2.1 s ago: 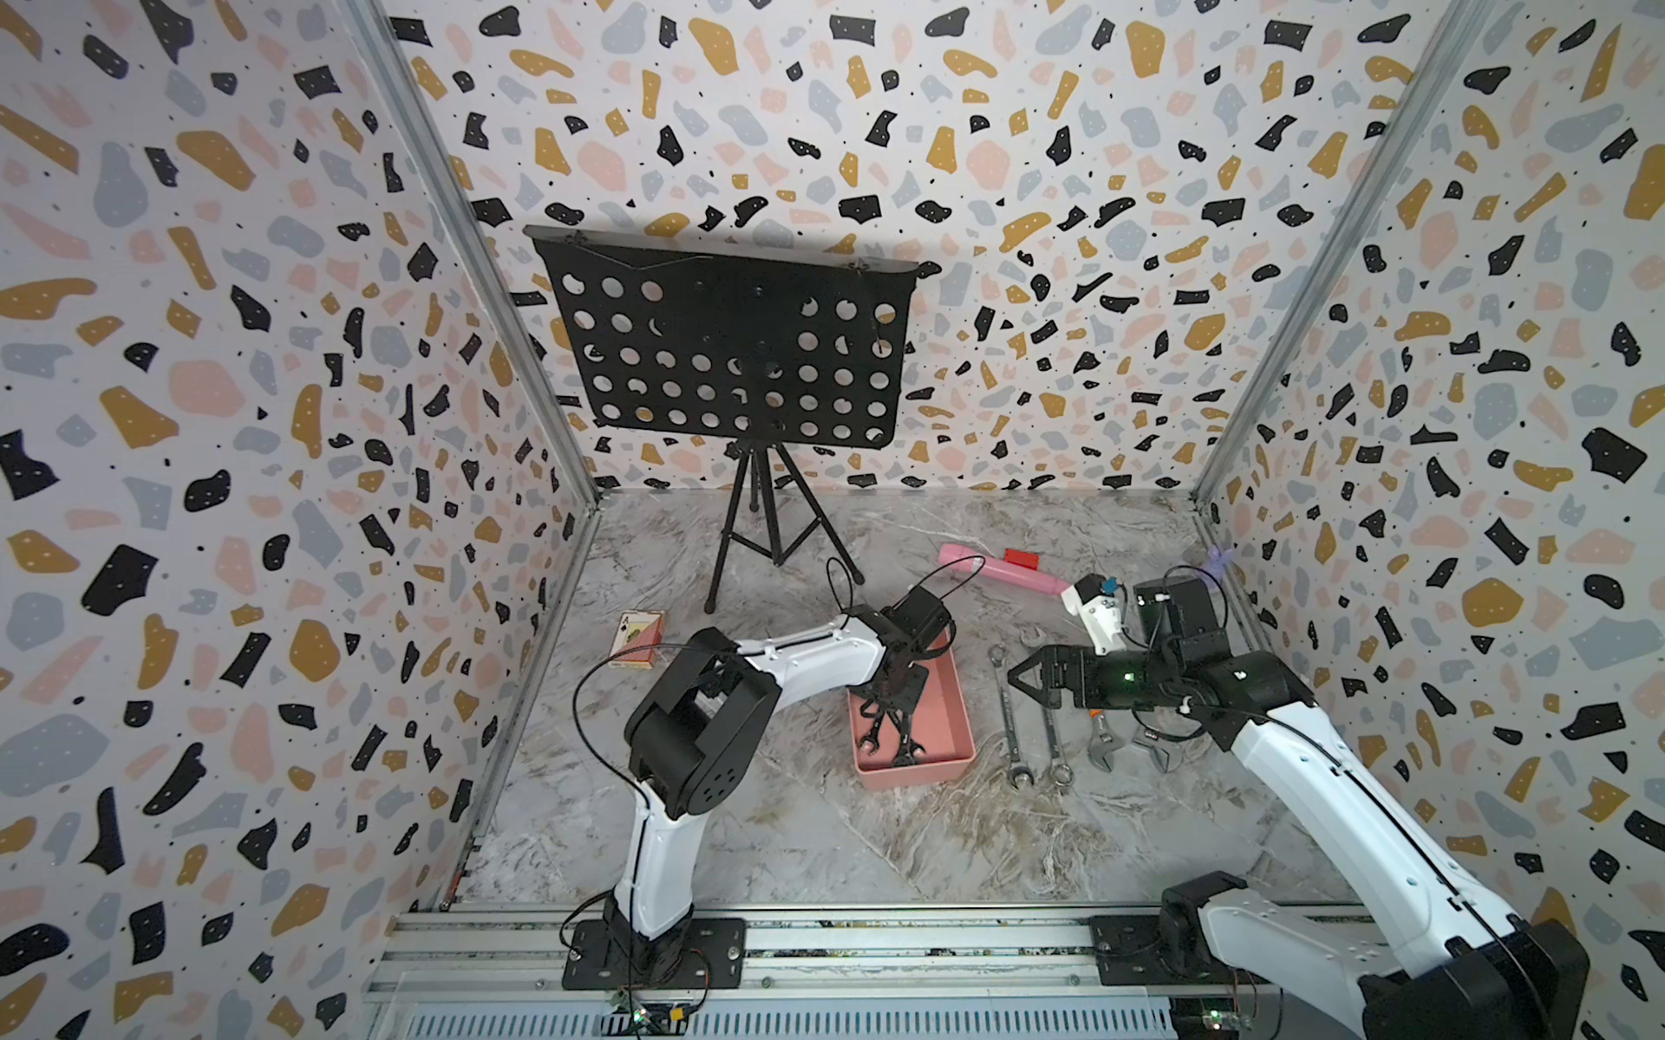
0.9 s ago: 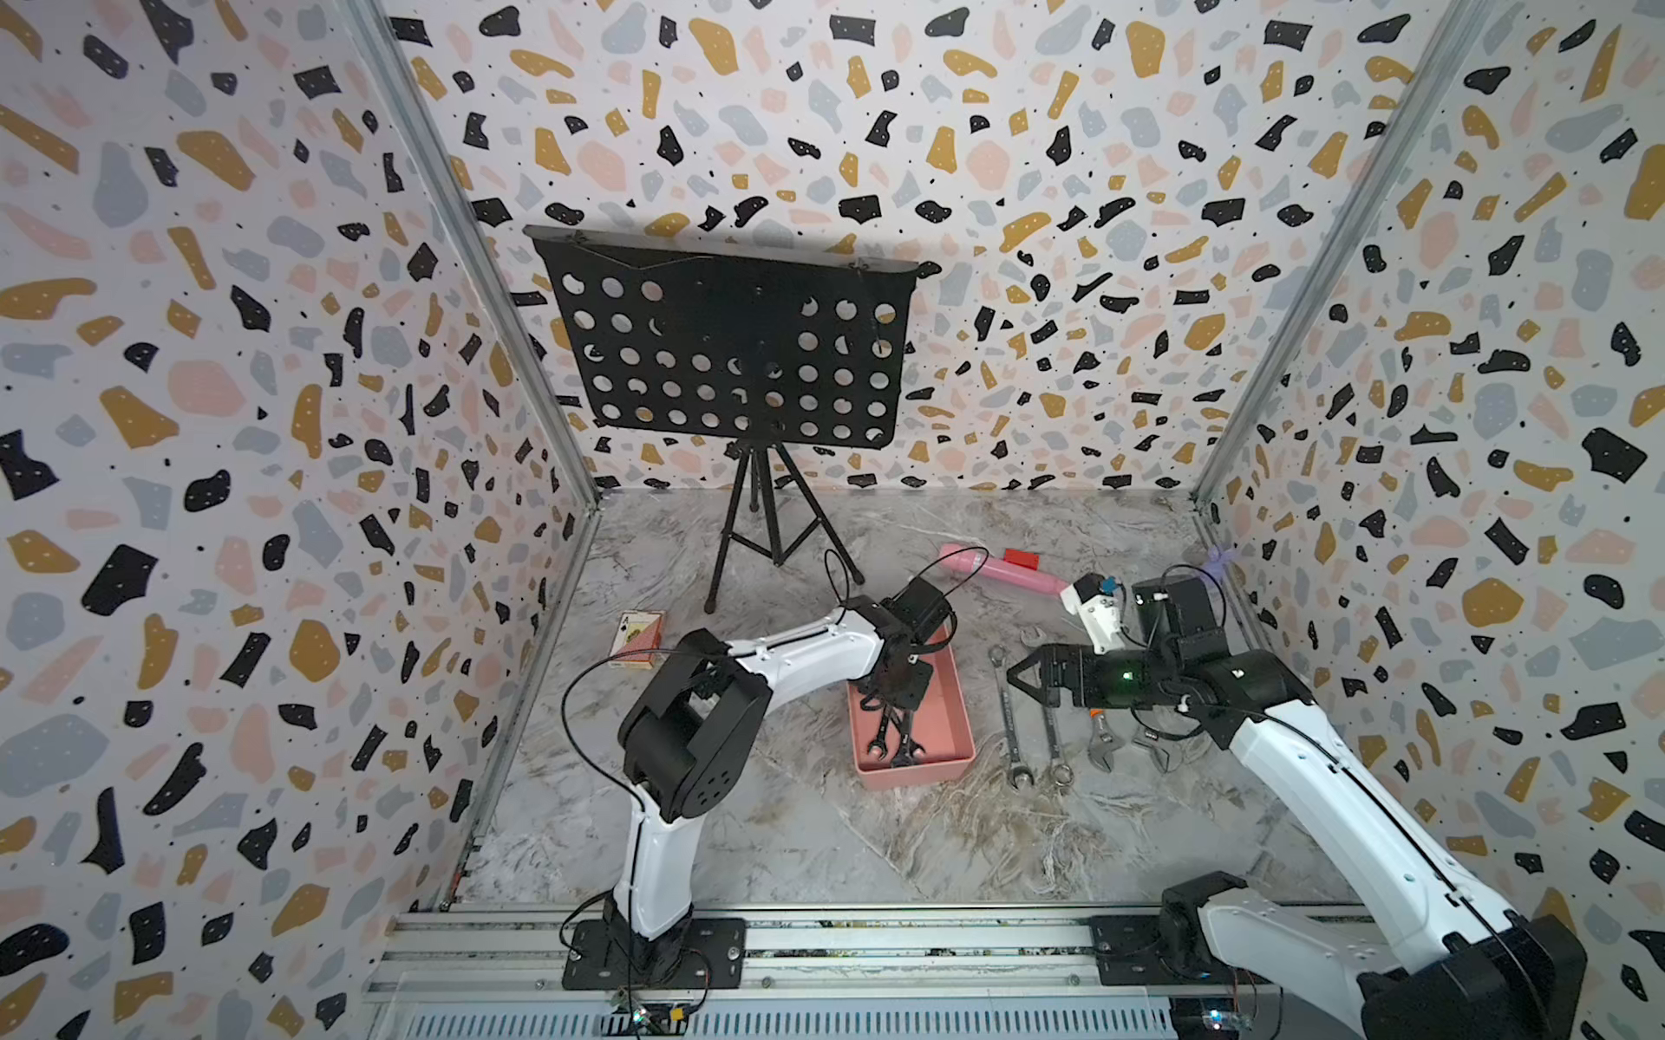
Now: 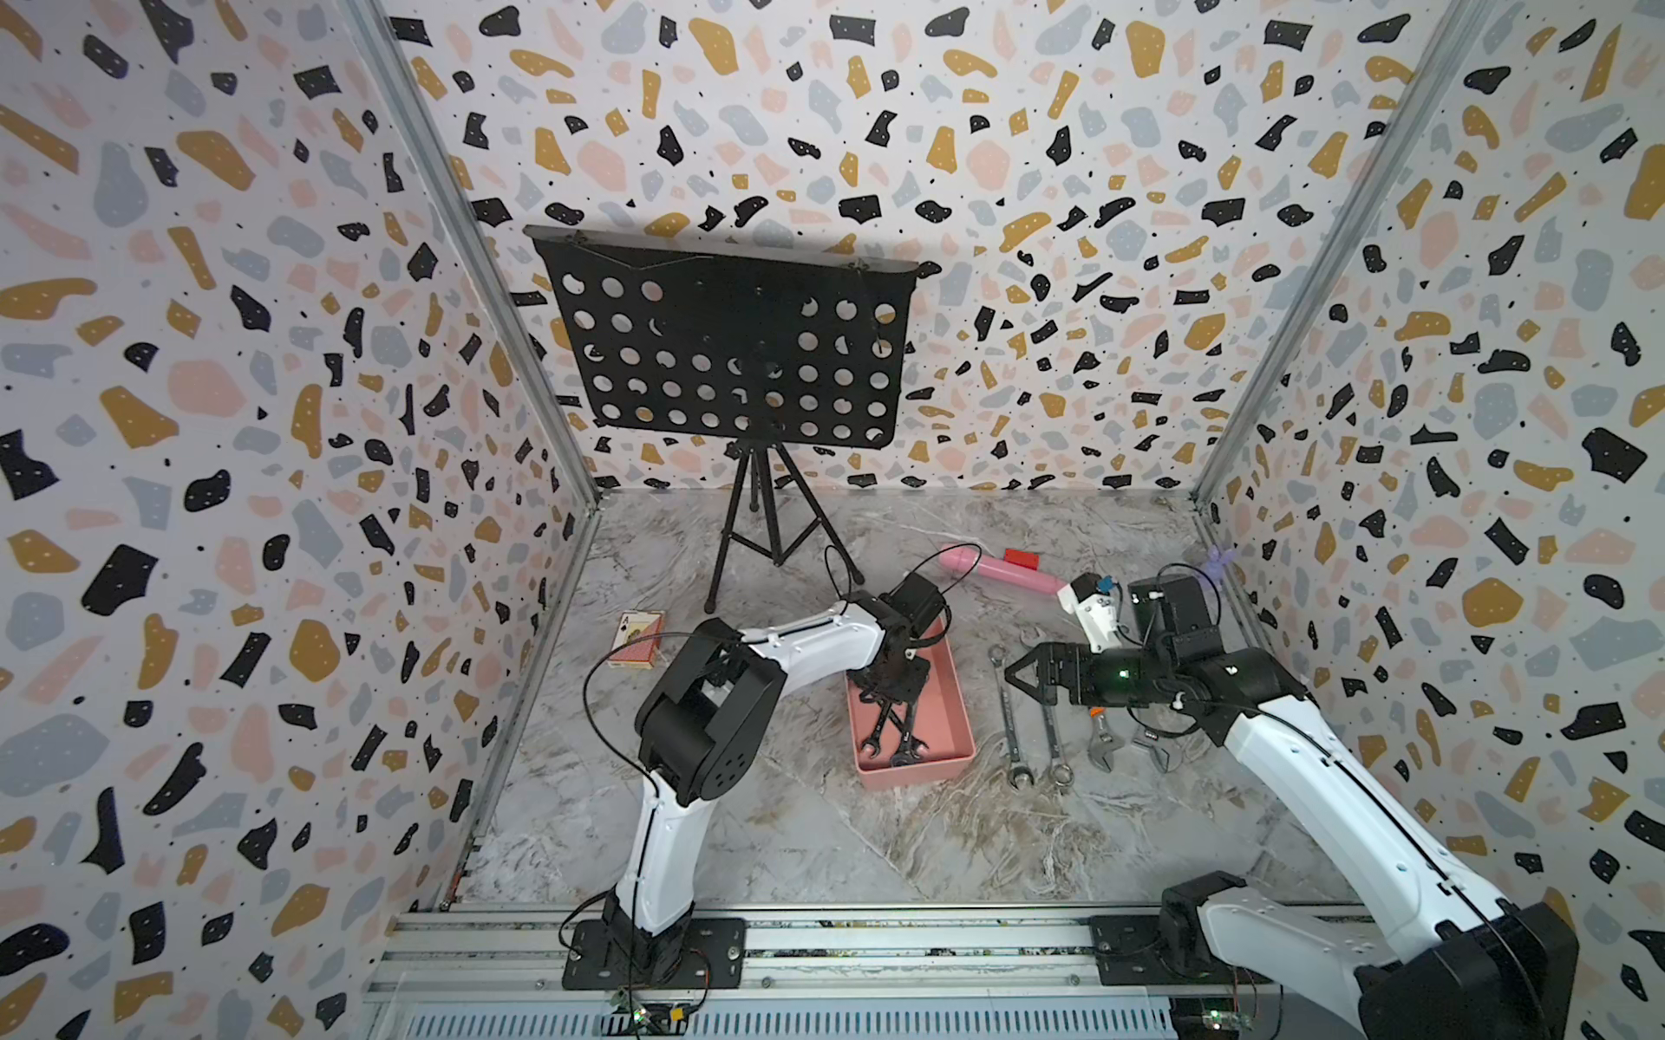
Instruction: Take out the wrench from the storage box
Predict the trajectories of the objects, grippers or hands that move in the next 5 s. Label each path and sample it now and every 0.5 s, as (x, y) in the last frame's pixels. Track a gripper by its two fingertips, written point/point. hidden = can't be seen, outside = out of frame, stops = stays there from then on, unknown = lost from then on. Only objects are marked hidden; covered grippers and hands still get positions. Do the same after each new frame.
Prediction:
small steel wrench: (887, 710) (887, 710) (884, 705) (865, 697) (813, 717) (803, 734) stops
robot's left gripper: (894, 692)/(903, 695) (895, 692)/(901, 694) (893, 683)/(899, 685) (887, 658)/(894, 660) (795, 700)/(802, 701) (804, 715)/(811, 716) (799, 718)/(814, 719) (786, 688)/(819, 688) (871, 670)/(910, 671) (908, 692)/(937, 696) (900, 711)/(925, 717)

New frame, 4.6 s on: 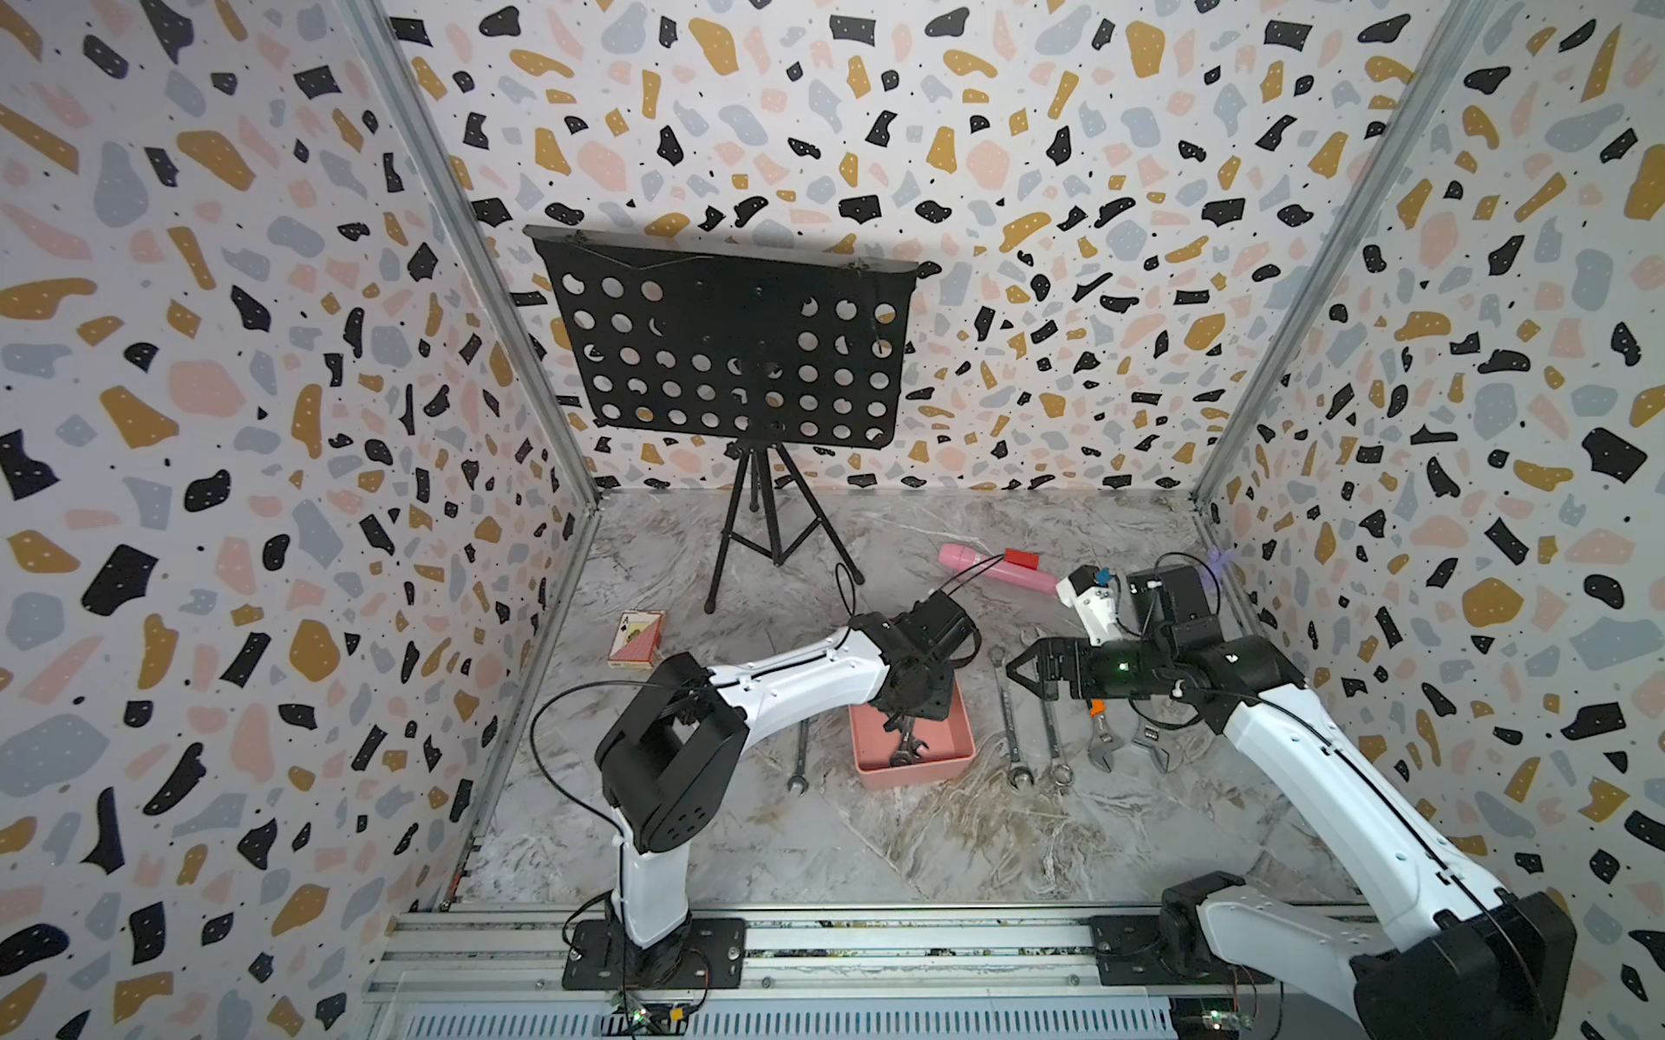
small steel wrench: (911, 718) (908, 718) (904, 718) (899, 719) (895, 720) (886, 720) stops
robot's left gripper: (908, 698)/(936, 702) (900, 712)/(925, 717) (909, 707)/(923, 710) (914, 704)/(922, 706) (897, 705)/(905, 707) (899, 697)/(903, 698) (888, 682)/(913, 687) (865, 716)/(890, 714) (866, 732)/(883, 730) (874, 728)/(883, 727) (878, 725)/(886, 725)

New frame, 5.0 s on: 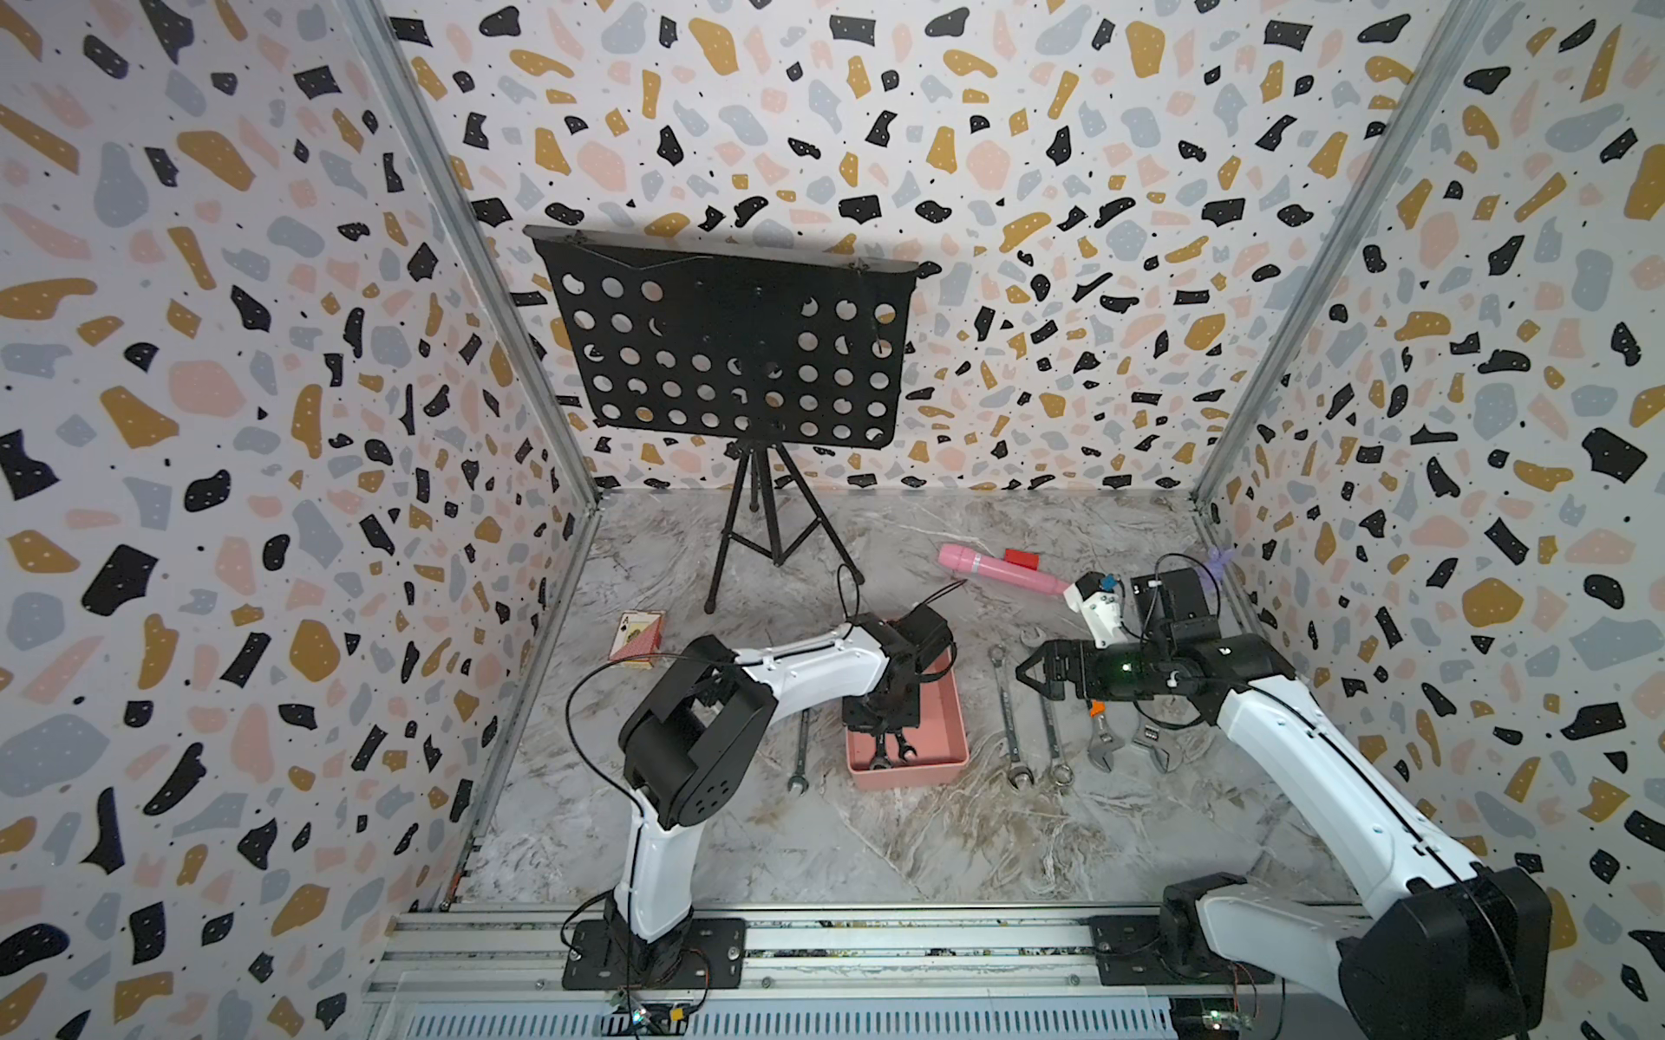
small steel wrench: (879, 720) (882, 720) (886, 706) (853, 708) (806, 717) (774, 727) stops
robot's left gripper: (878, 725)/(886, 725) (879, 719)/(887, 719) (882, 706)/(889, 706) (875, 684)/(884, 685) (794, 698)/(802, 699) (773, 731)/(780, 731) (769, 736)/(778, 737) (777, 699)/(803, 699) (867, 703)/(894, 703) (881, 726)/(902, 724) (889, 722)/(901, 721)

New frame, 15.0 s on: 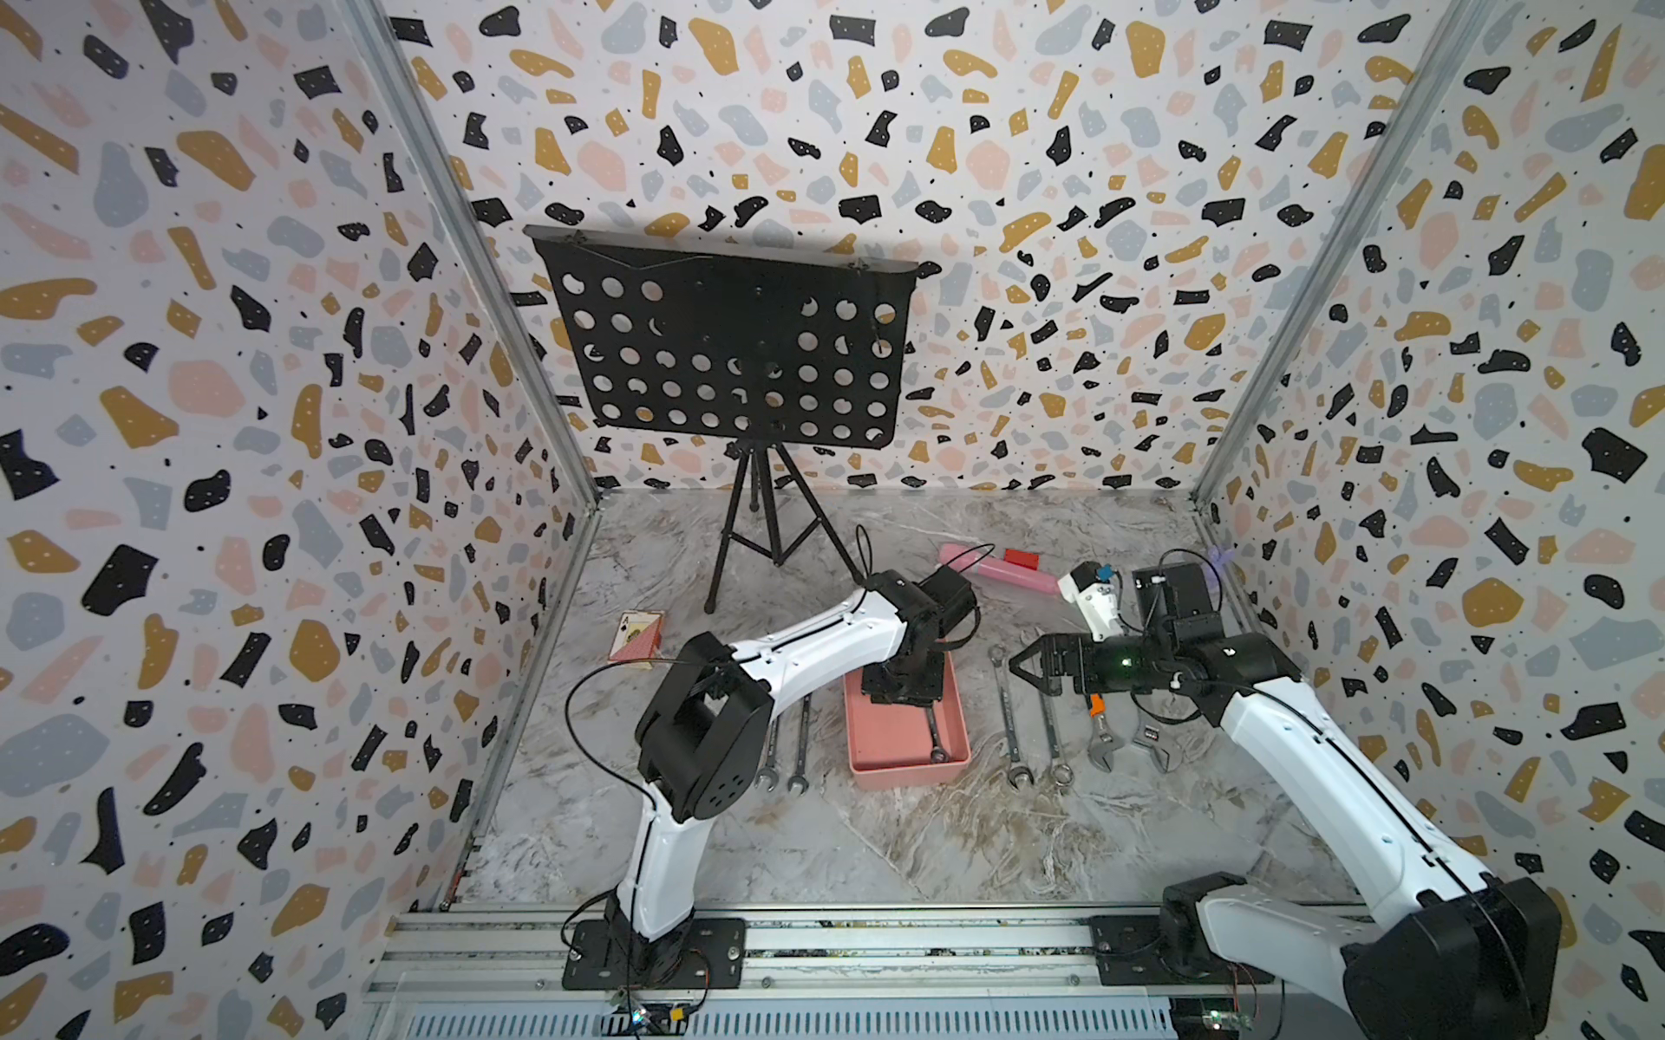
dark steel combination wrench: (929, 712) (929, 712) (929, 712) (898, 718) (892, 718) (892, 718) (892, 717) (892, 703) (877, 688) (809, 702) (749, 725)
robot's left gripper: (893, 701)/(918, 703) (909, 713)/(935, 709) (911, 711)/(933, 709) (870, 713)/(894, 714) (883, 714)/(910, 712) (887, 720)/(903, 720) (892, 716)/(897, 716) (892, 698)/(898, 699) (886, 673)/(893, 674) (800, 690)/(806, 690) (738, 728)/(744, 728)

